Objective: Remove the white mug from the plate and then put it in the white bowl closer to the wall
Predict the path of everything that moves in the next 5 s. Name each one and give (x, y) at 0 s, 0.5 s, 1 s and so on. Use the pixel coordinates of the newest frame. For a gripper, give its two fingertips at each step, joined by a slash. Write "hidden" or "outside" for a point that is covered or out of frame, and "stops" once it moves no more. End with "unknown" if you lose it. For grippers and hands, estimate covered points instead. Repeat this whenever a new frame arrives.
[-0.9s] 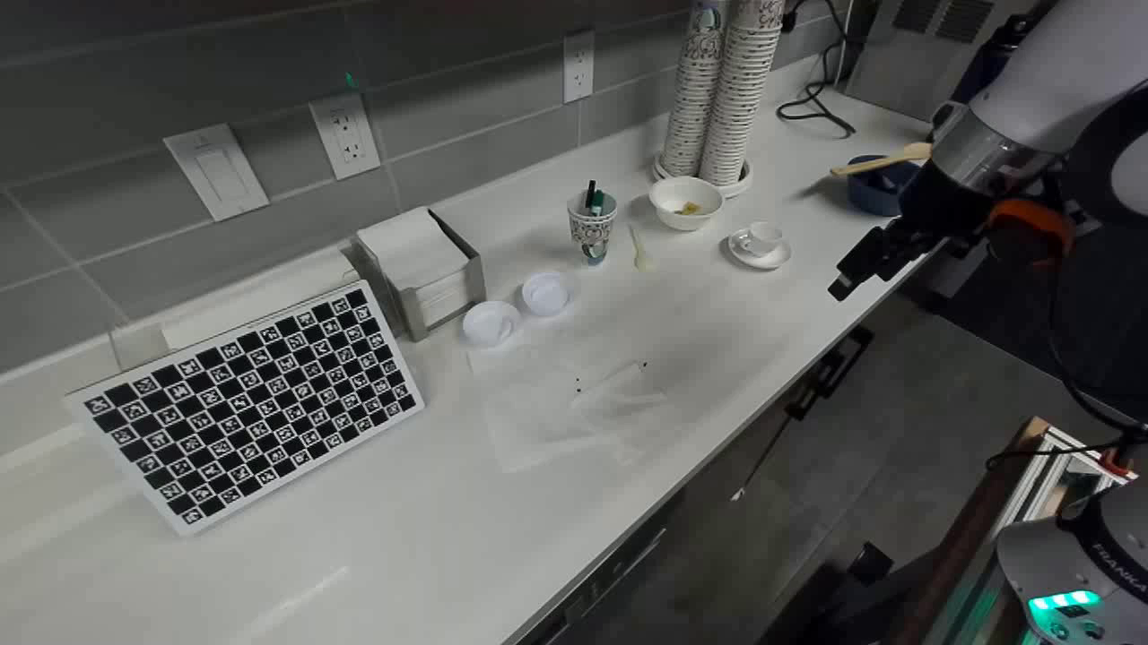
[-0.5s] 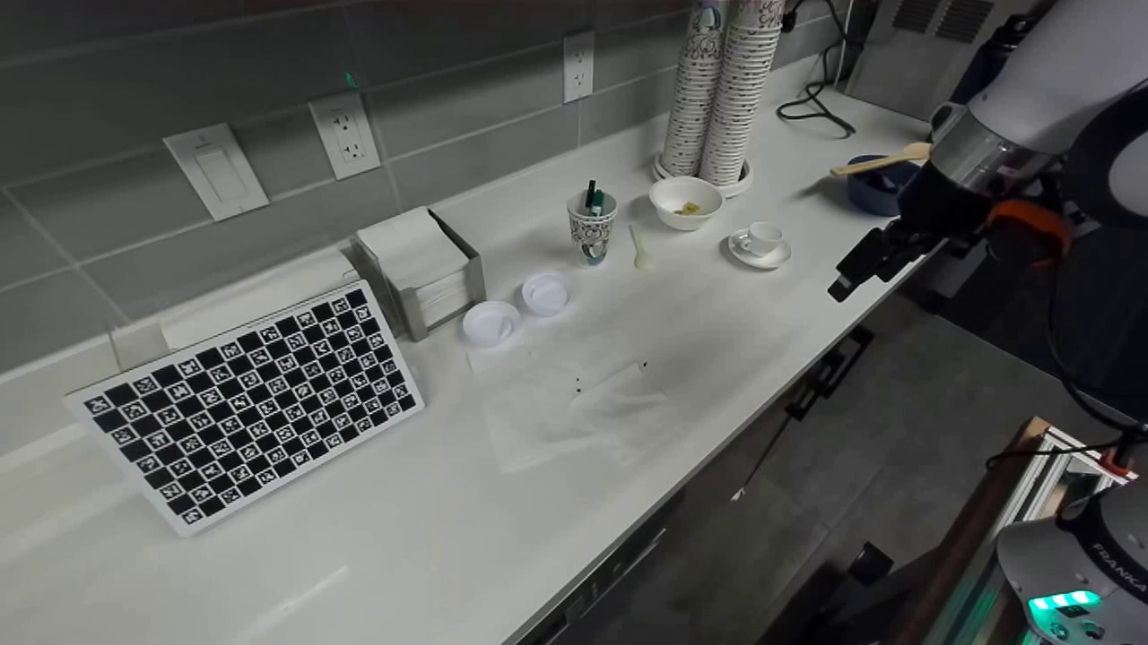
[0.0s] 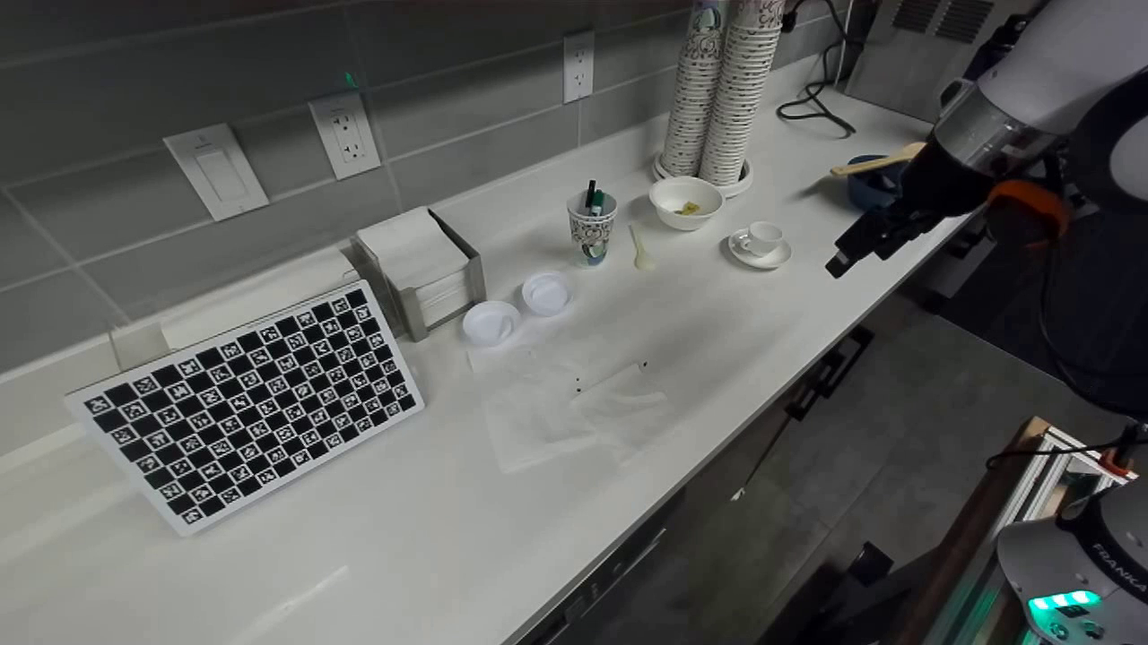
white mug: (762, 238) (762, 238) (762, 238) (762, 238) (762, 238) (762, 238) (762, 238) (762, 238) (762, 238) (753, 221) (736, 192)
gripper: (877, 253)/(833, 270) (891, 181)/(846, 192) (870, 171)/(826, 181) (839, 197)/(798, 208) (798, 209)/(762, 221) (774, 220)/(740, 234) (768, 230)/(737, 244) (761, 236)/(744, 249) (756, 244)/(753, 246) (751, 236)/(748, 238) (727, 198)/(725, 200)

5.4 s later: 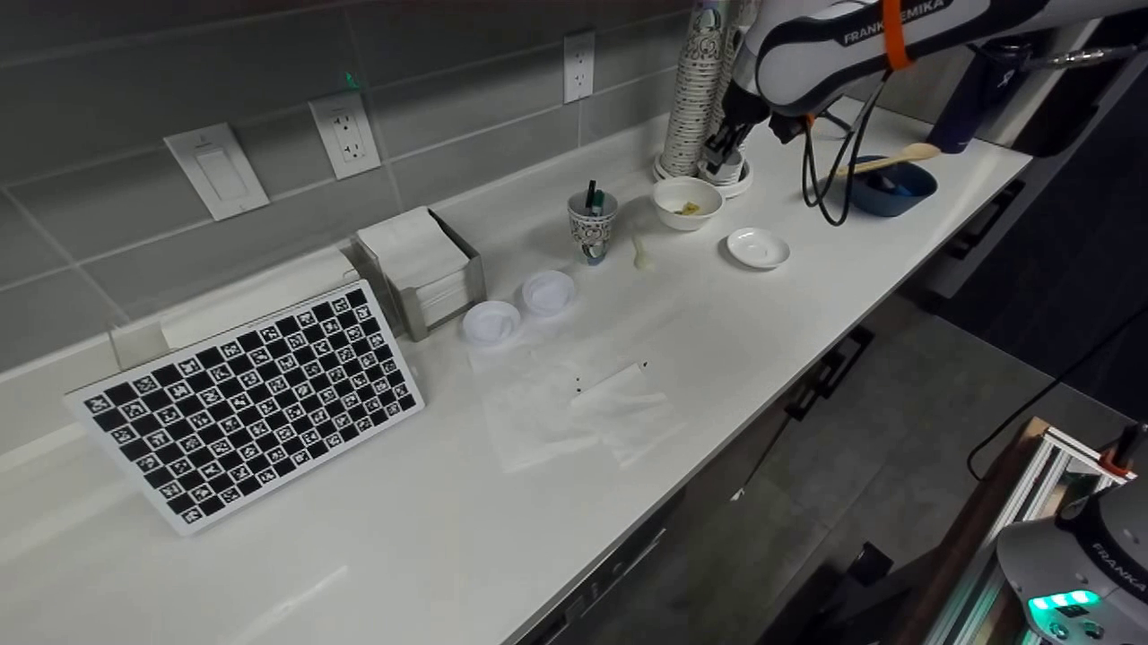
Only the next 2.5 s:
white mug: (723, 168) (696, 180) (692, 192) (687, 200) stops
gripper: (715, 167)/(713, 169) (690, 184)/(688, 186) (686, 201)/(683, 203) (695, 194)/(679, 206) (699, 182)/(671, 197) (740, 196)/(712, 208)

